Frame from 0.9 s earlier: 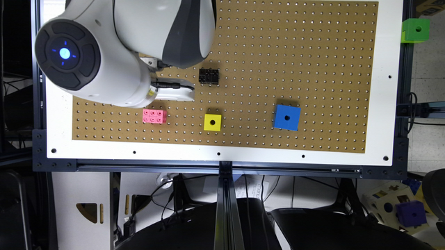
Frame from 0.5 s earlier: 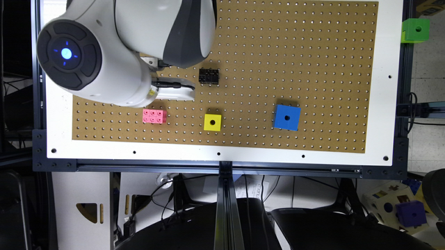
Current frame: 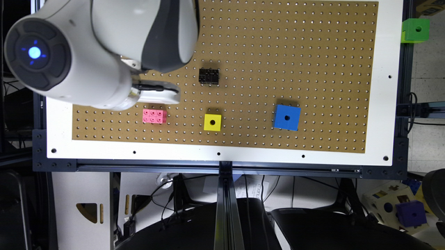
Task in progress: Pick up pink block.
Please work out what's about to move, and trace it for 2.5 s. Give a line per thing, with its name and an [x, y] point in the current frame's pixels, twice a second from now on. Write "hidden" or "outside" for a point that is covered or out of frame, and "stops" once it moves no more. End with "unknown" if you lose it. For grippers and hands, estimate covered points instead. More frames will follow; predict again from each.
gripper: [148, 98] [148, 105] [152, 106] [153, 110] [154, 117] [156, 119]

